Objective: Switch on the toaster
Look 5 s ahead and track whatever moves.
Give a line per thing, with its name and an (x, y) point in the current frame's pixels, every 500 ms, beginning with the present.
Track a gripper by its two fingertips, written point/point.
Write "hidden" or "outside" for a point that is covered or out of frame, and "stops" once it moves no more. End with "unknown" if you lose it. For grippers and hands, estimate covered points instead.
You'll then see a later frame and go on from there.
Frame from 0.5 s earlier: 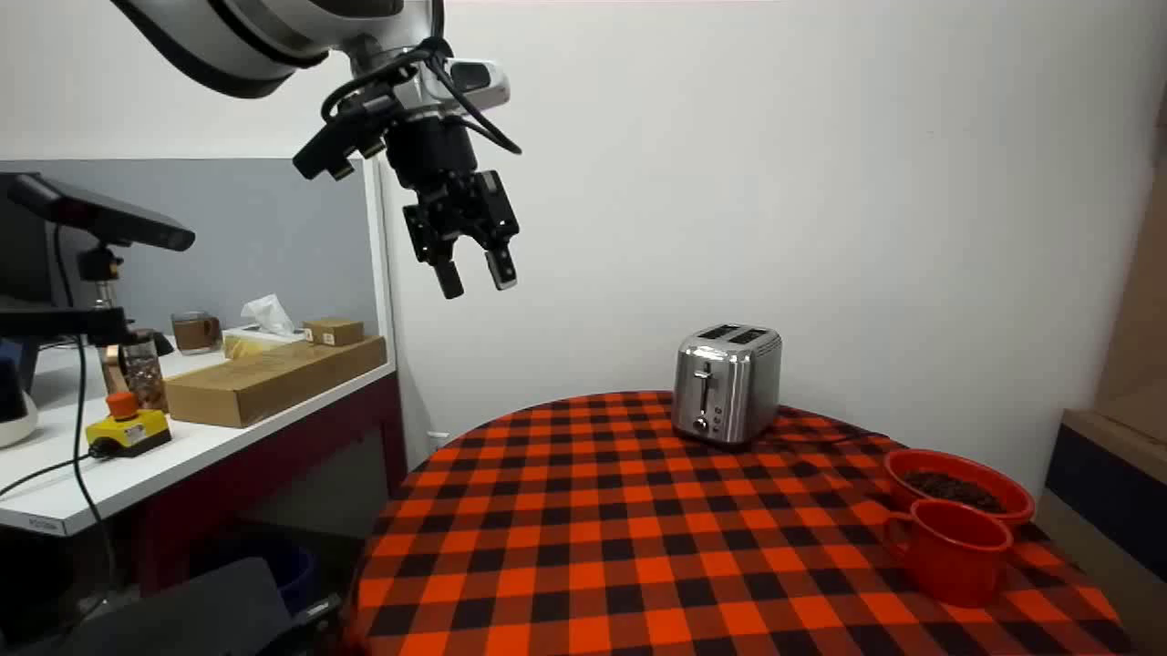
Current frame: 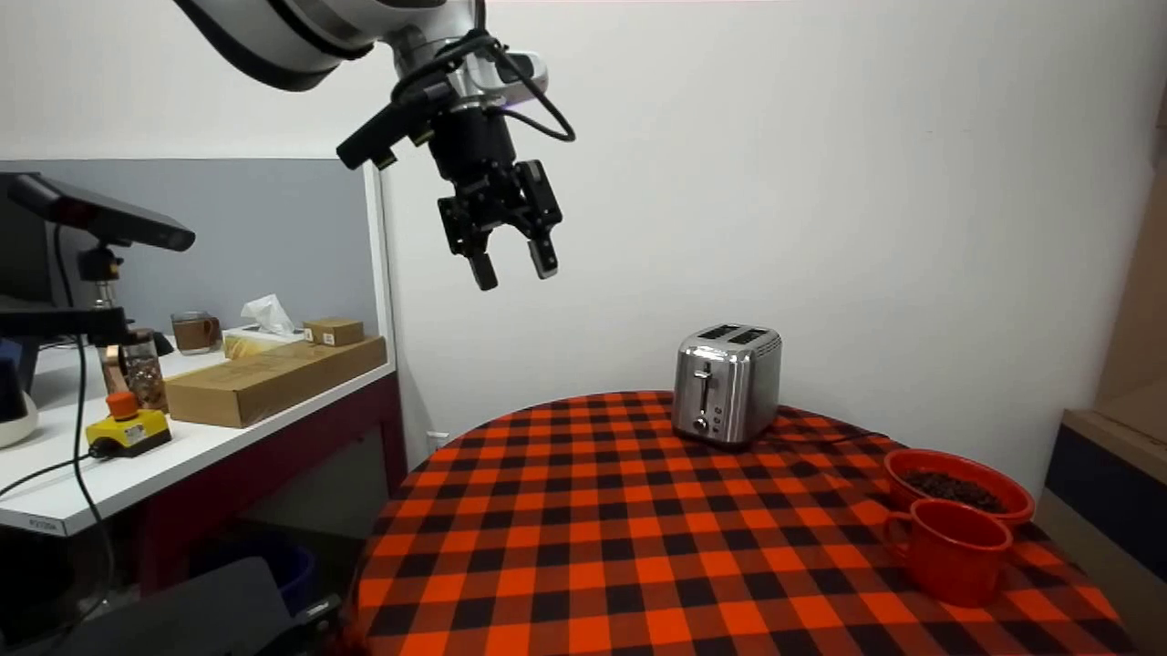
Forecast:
black toaster lever: (700, 374) (700, 374) (700, 374) (700, 374) (700, 374) (700, 374) (700, 374) (700, 375) (700, 377) (700, 392) (700, 406)
gripper: (547, 280)/(492, 290) (617, 268)/(562, 275) (670, 280)/(616, 286) (695, 293)/(643, 297) (696, 293)/(644, 297) (714, 302)/(663, 304) (716, 331)/(686, 330) (699, 347)/(697, 347) (706, 370)/(705, 370) (702, 383)/(702, 383) (699, 403)/(698, 403)

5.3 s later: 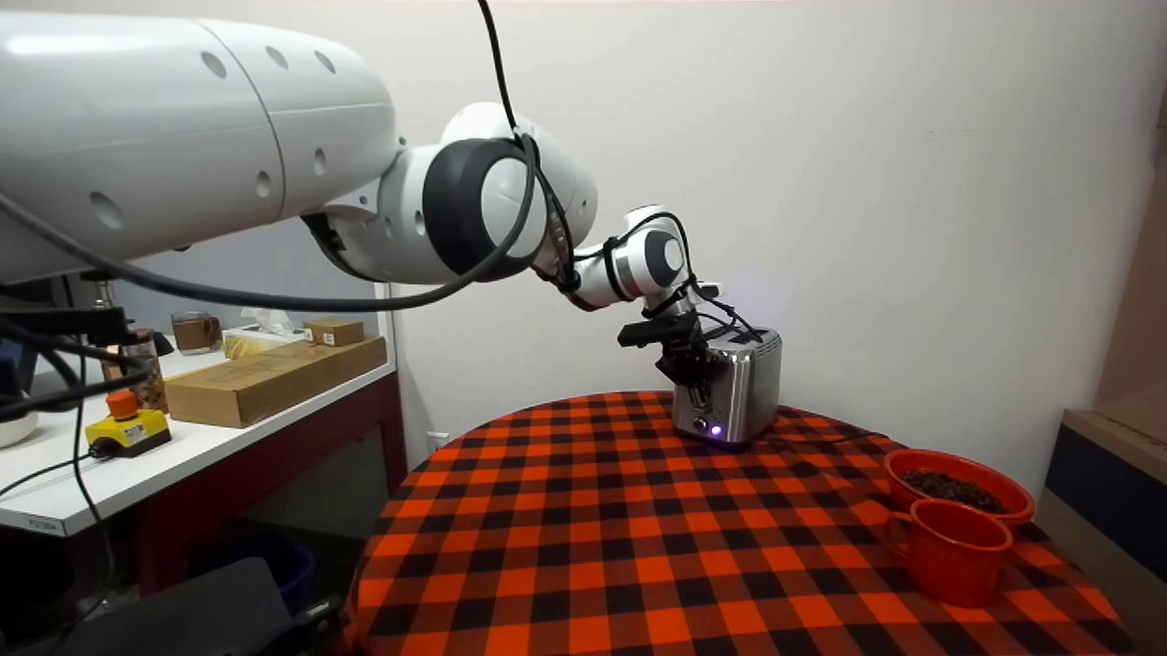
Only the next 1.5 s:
gripper: (699, 404)/(698, 404) (706, 403)/(693, 402) (728, 369)/(688, 364) (728, 332)/(679, 330)

